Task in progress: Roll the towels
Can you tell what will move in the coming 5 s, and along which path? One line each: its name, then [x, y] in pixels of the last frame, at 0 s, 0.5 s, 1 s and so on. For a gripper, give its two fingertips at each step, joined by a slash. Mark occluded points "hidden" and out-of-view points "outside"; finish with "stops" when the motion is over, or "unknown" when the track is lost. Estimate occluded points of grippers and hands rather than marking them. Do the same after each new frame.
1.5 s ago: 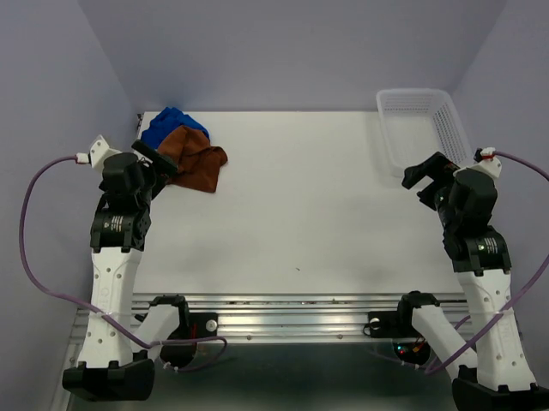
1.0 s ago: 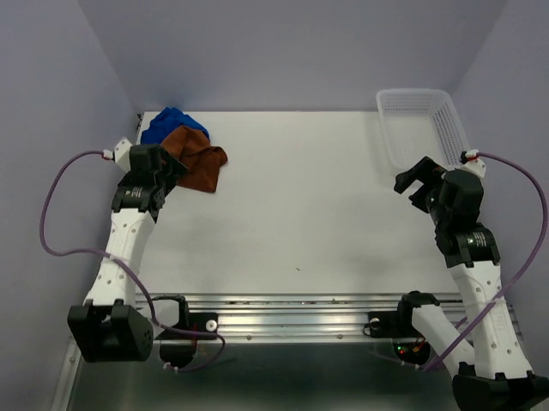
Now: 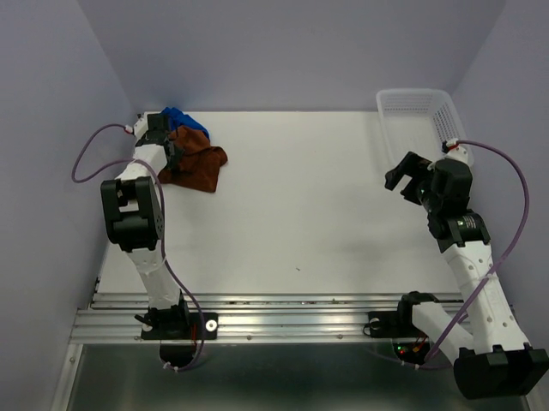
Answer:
brown towel: [193, 159] [251, 144] [310, 130] [302, 160] [281, 193] [281, 193] [281, 193] [281, 193] [277, 196] [266, 202] [260, 204]
robot's left gripper: [174, 161]/[174, 161] [209, 120]/[209, 120] [314, 52]/[314, 52] [276, 149]/[278, 147] [210, 208]/[229, 189] [226, 225]/[252, 217] [231, 220]/[252, 220] [245, 216]/[245, 216] [235, 201]/[235, 201] [209, 189]/[209, 189] [201, 189]/[201, 189]
robot's right gripper: [389, 172]/[417, 184] [387, 175]/[415, 187] [398, 170]/[425, 183] [400, 176]/[428, 190] [371, 191]/[398, 200] [347, 201]/[375, 204] [349, 197]/[378, 200] [350, 196]/[379, 199] [331, 184]/[358, 181] [308, 185]/[330, 178] [299, 189]/[318, 184]

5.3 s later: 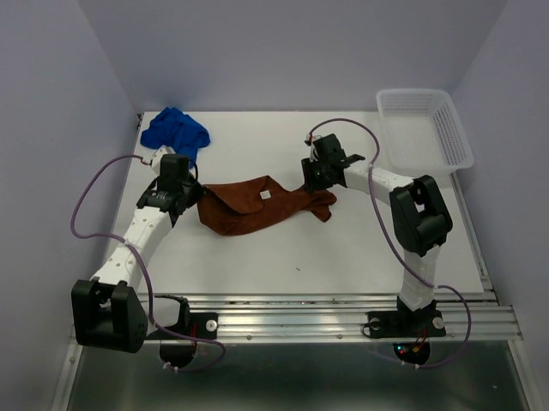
brown towel: [260, 204] [260, 202] [264, 195] [285, 169] [313, 196] [303, 217] [297, 210] [294, 206] stops
robot's left gripper: [201, 190]/[201, 190] [200, 193]/[200, 193] [197, 187]/[197, 187] [183, 151]/[183, 151] [156, 163]/[156, 163] [201, 182]/[213, 159] [197, 180]/[215, 159] [189, 168]/[211, 153] [186, 177]/[206, 165] [192, 178]/[204, 171] [201, 173]/[201, 173]
robot's right gripper: [304, 189]/[312, 187] [302, 187]/[302, 187] [317, 160]/[317, 160] [367, 135]/[367, 135] [418, 147]/[418, 147] [353, 157]/[361, 159] [342, 153]/[370, 156] [345, 164]/[373, 168] stops

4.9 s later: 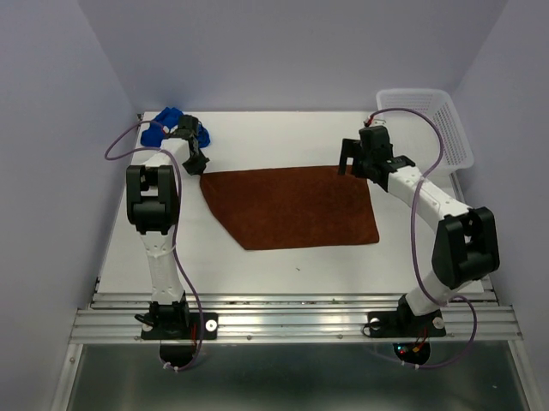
brown towel: [294, 206] [294, 206] [294, 206] [294, 206] [293, 207] [293, 208] [291, 196] [285, 177] [273, 203] [284, 228] [285, 206]
robot's left gripper: [201, 173]/[201, 173] [200, 175]/[200, 175] [200, 176]/[200, 176] [199, 177]/[199, 177] [198, 179]/[198, 179] [196, 181]/[196, 181] [192, 170]/[192, 170] [168, 144]/[168, 144] [133, 163]/[133, 163] [186, 182]/[186, 182] [198, 156]/[198, 156]
robot's right gripper: [343, 167]/[371, 170] [339, 149]/[366, 153] [342, 158]/[366, 162] [346, 160]/[364, 164] [349, 162]/[364, 167] [355, 167]/[358, 168] [362, 163]/[362, 163] [398, 136]/[398, 136] [427, 154]/[427, 154] [384, 177]/[384, 177] [370, 150]/[370, 150]

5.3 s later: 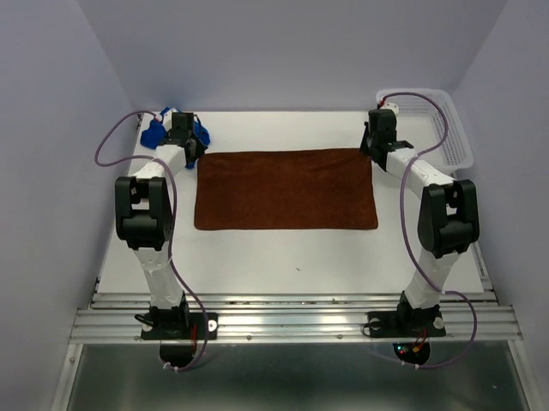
brown towel: [286, 190] [287, 195] [288, 204] [288, 207] stops
robot's left gripper: [198, 153]/[198, 153] [196, 166]/[196, 166] [197, 182]/[197, 182] [196, 188]/[196, 188] [197, 194]/[197, 194] [199, 203]/[199, 203] [198, 214]/[202, 211] [180, 227]/[197, 208] [215, 198]/[238, 184] [220, 212]/[243, 200] [215, 215]/[237, 202]
robot's right gripper: [370, 145]/[370, 145] [374, 153]/[374, 153] [380, 170]/[380, 170] [381, 183]/[381, 183] [382, 195]/[382, 195] [381, 204]/[382, 204] [376, 210]/[389, 215] [375, 213]/[402, 225] [342, 196]/[368, 199] [331, 209]/[356, 210] [347, 226]/[375, 230]

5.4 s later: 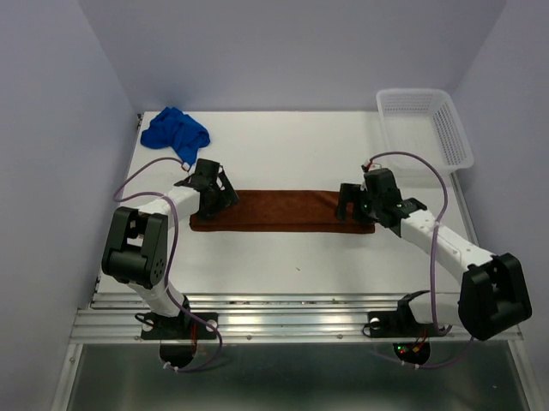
robot's left gripper: [211, 215]/[234, 203] [211, 215]/[234, 203] [208, 215]/[231, 203] [207, 216]/[230, 203] [201, 216]/[224, 202] [200, 222]/[223, 209] [202, 219]/[224, 206] [182, 211]/[203, 195] [184, 214]/[194, 206] [191, 206]/[192, 205] [194, 205]/[195, 204]
robot's right gripper: [333, 214]/[359, 215] [305, 211]/[330, 210] [326, 219]/[352, 222] [349, 232]/[377, 239] [337, 205]/[365, 211] [337, 196]/[362, 203] [335, 193]/[360, 197] [349, 193]/[375, 199] [358, 204]/[381, 211] [358, 206]/[370, 209] [367, 206]/[367, 206]

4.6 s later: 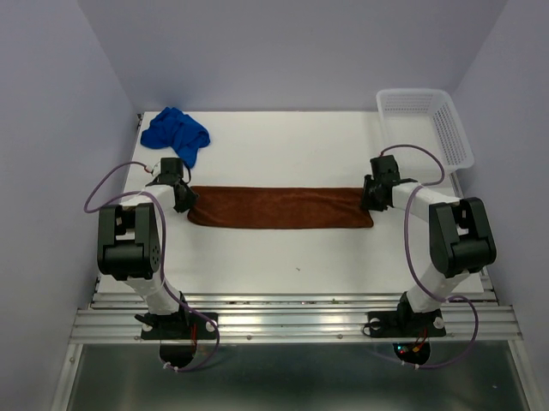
brown towel: [280, 207] [294, 208] [305, 208] [299, 207] [286, 207] [279, 208] [272, 208] [267, 208] [263, 209] [263, 210] [258, 209]
robot's left gripper: [191, 206]/[192, 205] [202, 205]/[203, 204] [228, 207]/[229, 207] [223, 211]/[225, 209] [218, 214]/[221, 213] stops
robot's right gripper: [359, 206]/[365, 208] [374, 207]/[374, 207] [388, 194]/[388, 194] [362, 186]/[362, 186] [328, 183]/[328, 183] [304, 180]/[304, 180] [276, 180]/[276, 180] [257, 188]/[257, 188] [248, 185]/[248, 185] [243, 189]/[243, 189] [235, 185]/[235, 185]

